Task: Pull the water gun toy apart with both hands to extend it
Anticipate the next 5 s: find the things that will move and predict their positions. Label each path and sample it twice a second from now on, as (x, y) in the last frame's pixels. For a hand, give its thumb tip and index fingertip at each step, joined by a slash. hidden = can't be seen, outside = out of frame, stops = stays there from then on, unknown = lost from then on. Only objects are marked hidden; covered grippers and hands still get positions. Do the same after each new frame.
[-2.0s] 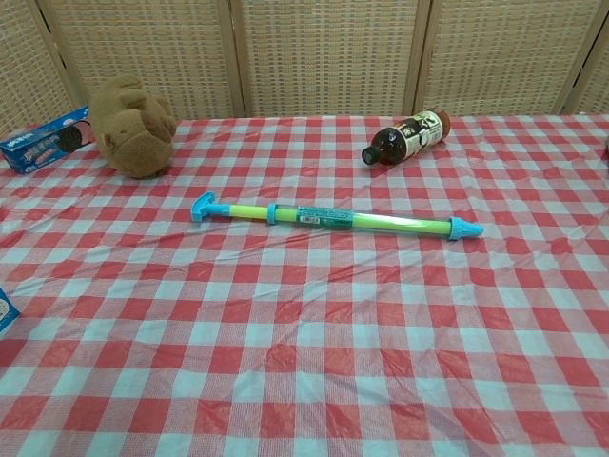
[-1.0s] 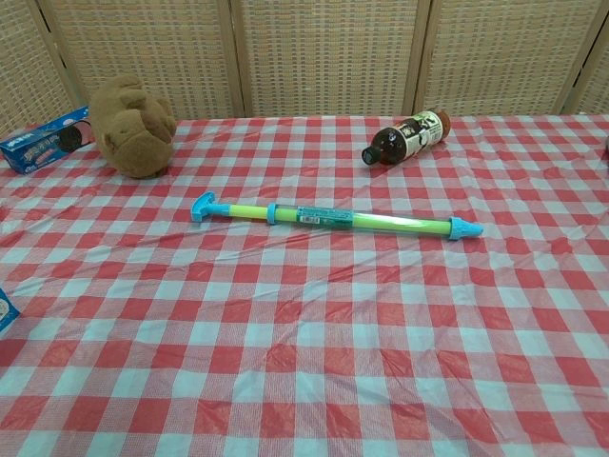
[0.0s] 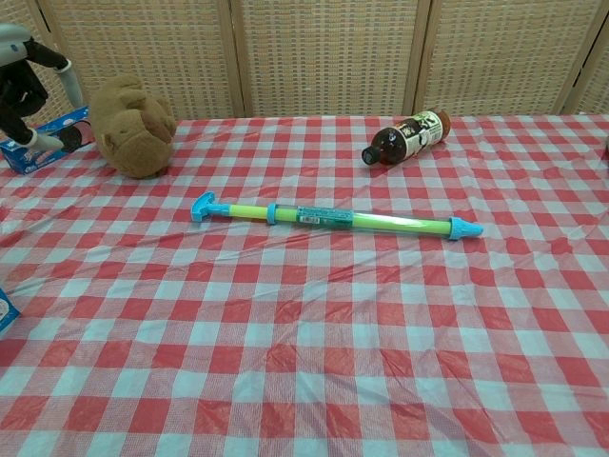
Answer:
green and blue water gun toy: (336, 219) (336, 219) (336, 219) (336, 219) (336, 219) (337, 217) (336, 219) (343, 220) (338, 194) (330, 145) (322, 122)
left robot hand: (63, 146)/(79, 107) (139, 163)/(146, 141) (194, 189)/(202, 169) (219, 205)/(228, 187) (227, 212)/(235, 197) (232, 212)/(238, 203) (230, 218)/(236, 208) (235, 199)/(243, 190) (227, 167)/(234, 157) (211, 128)/(215, 116) (197, 110)/(202, 97)

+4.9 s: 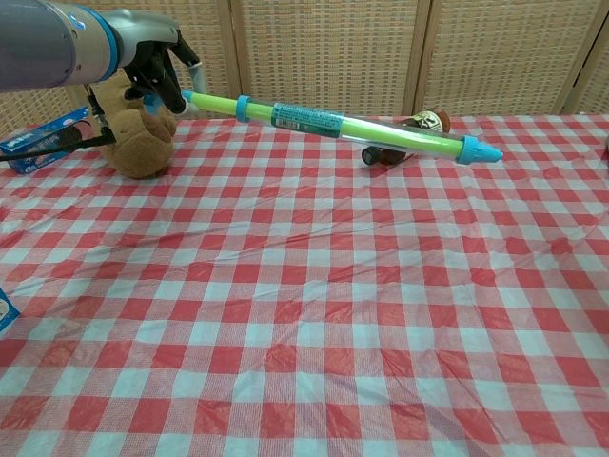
green and blue water gun toy: (322, 123) (323, 118) (346, 120) (365, 119) (371, 125) (376, 129) (377, 130) (375, 143) (375, 146) (380, 146) (388, 151)
left robot hand: (197, 109)/(203, 97) (196, 110)/(200, 98) (213, 114)/(216, 100) (227, 113)/(231, 100) (232, 118)/(235, 105) (234, 121)/(238, 108) (226, 123)/(230, 110) (190, 138)/(194, 125) (160, 146)/(165, 132) (146, 148)/(151, 135) (140, 152)/(144, 138)
right robot hand: outside (581, 136)/(561, 63) (550, 155)/(536, 94) (523, 163)/(513, 112) (517, 165)/(511, 127) (515, 165)/(511, 137) (523, 164)/(522, 138) (562, 175)/(560, 149) (598, 175)/(596, 150) outside outside

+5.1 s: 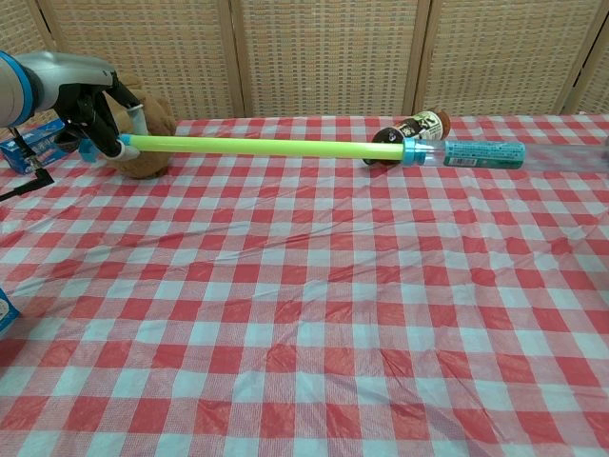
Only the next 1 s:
green and blue water gun toy: (389, 151) (392, 214) (402, 264)
left robot hand: (139, 152)/(143, 139) (136, 183)/(150, 165) (116, 206)/(146, 156)

